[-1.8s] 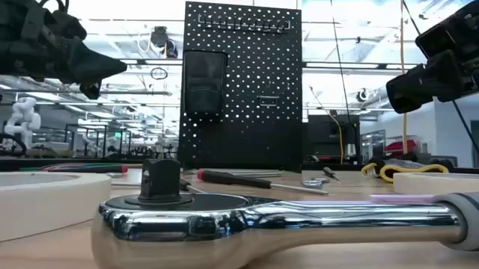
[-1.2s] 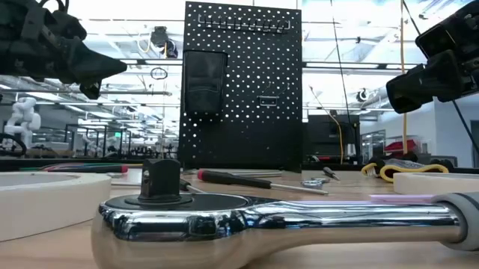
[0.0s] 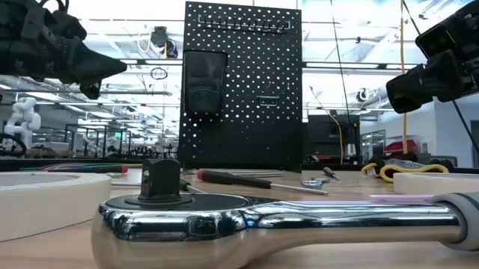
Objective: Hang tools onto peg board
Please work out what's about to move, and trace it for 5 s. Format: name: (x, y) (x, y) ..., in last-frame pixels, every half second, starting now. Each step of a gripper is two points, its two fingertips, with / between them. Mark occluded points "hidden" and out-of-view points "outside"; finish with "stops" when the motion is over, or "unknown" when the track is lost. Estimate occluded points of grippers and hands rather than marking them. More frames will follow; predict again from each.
robot's left gripper: (126, 69)/(126, 69) (126, 69)/(126, 69) (126, 69)/(126, 69) (126, 70)/(126, 70) (128, 70)/(128, 70) (128, 68)/(128, 68) (128, 52)/(128, 52) (150, 19)/(150, 19) (161, 36)/(162, 28) (162, 12)/(159, 2) (159, 22)/(155, 14)
robot's right gripper: (390, 89)/(390, 89) (390, 89)/(390, 89) (390, 89)/(390, 90) (383, 91)/(383, 91) (378, 77)/(378, 78) (365, 69)/(365, 69) (358, 53)/(358, 53) (329, 22)/(329, 22) (300, 22)/(300, 26) outside/(261, 6) (233, 9)/(239, 19)

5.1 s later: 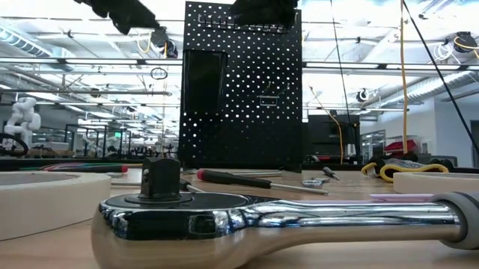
robot's left gripper: (158, 31)/(154, 24) (146, 51)/(140, 42) (144, 50)/(138, 40) (128, 40)/(117, 27) (135, 38)/(129, 20) (115, 62)/(109, 48) (110, 66)/(103, 54) (103, 92)/(96, 82) (102, 102)/(93, 93) (96, 115)/(82, 106) (106, 109)/(91, 99)
robot's right gripper: (231, 15)/(237, 25) (231, 22)/(238, 33) (222, 40)/(229, 50) (213, 27)/(222, 43) (226, 40)/(233, 54) (225, 32)/(235, 50) (213, 37)/(227, 55) (217, 69)/(232, 84) (263, 104)/(277, 113) (338, 124)/(352, 131) (409, 133)/(433, 136)

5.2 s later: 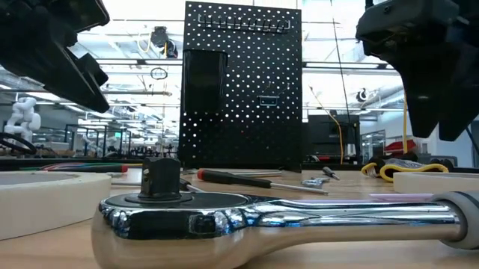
chrome ratchet wrench: (299, 221) (299, 221) (299, 221) (299, 221) (299, 221) (299, 221) (299, 221) (299, 221) (304, 221) (311, 166) (311, 30)
robot's left gripper: (107, 108)/(92, 97) (113, 103)/(100, 91) (122, 108)/(112, 97) (104, 126)/(91, 118) (105, 117)/(91, 107) (93, 117)/(75, 104) (64, 112)/(36, 98) (46, 112)/(11, 97) (19, 122)/outside (50, 107)/(18, 94) (121, 50)/(111, 37)
robot's right gripper: (417, 134)/(444, 136) (416, 136)/(440, 138) (369, 123)/(389, 132) (281, 86)/(297, 105) (251, 71)/(266, 91) (257, 52)/(262, 79) outside/(330, 35) (344, 67)/(306, 121) (350, 254)/(330, 240) (344, 170)/(339, 171) (252, 7)/(254, 11)

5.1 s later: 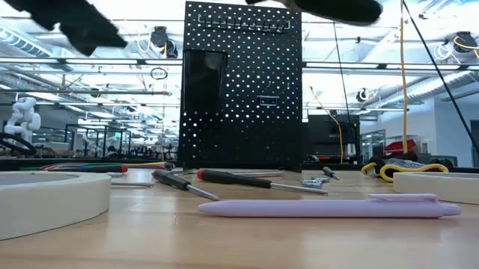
chrome ratchet wrench: (311, 3) hidden hidden hidden hidden hidden hidden hidden hidden hidden (176, 3)
robot's left gripper: (130, 41)/(123, 29) outside outside outside outside outside outside outside outside outside outside

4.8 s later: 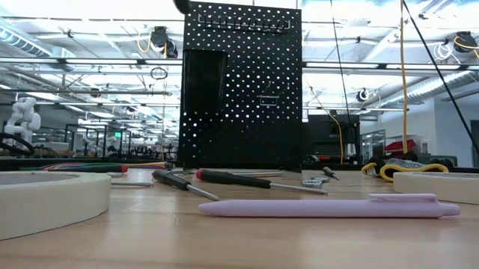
chrome ratchet wrench: (180, 2) (170, 4) (174, 2) (186, 3) (190, 5) (190, 10) (191, 17) (191, 37) (193, 54) (194, 63) (194, 69)
robot's left gripper: outside outside outside outside outside outside outside (184, 5)/outside (187, 20)/(188, 12) (192, 30)/(194, 22) (190, 42)/(194, 32)
robot's right gripper: outside outside outside outside outside/(311, 0) stops

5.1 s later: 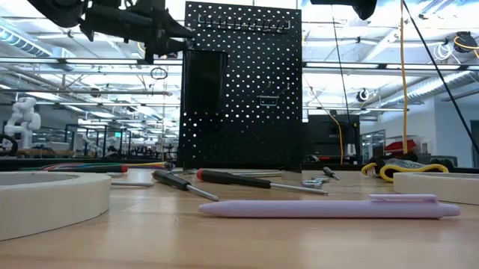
lilac pen: (330, 208) (330, 208) (330, 208) (330, 208) (330, 208) (330, 208) (330, 208) (330, 208) (331, 208) (323, 179) (299, 94)
robot's left gripper: (189, 45)/(194, 34) (180, 28)/(185, 15) (153, 5)/outside outside (141, 20)/outside (124, 62)/(109, 32) (115, 72)/(94, 42) (120, 66)/(99, 34) (120, 66)/(99, 34) (122, 62)/(101, 30) outside
robot's right gripper: outside/(311, 2) outside/(311, 1) outside outside outside outside/(258, 14) (354, 77)/(326, 97) (383, 173)/(359, 174) (386, 212)/(369, 208) (393, 228)/(390, 227) (298, 41)/(298, 41)

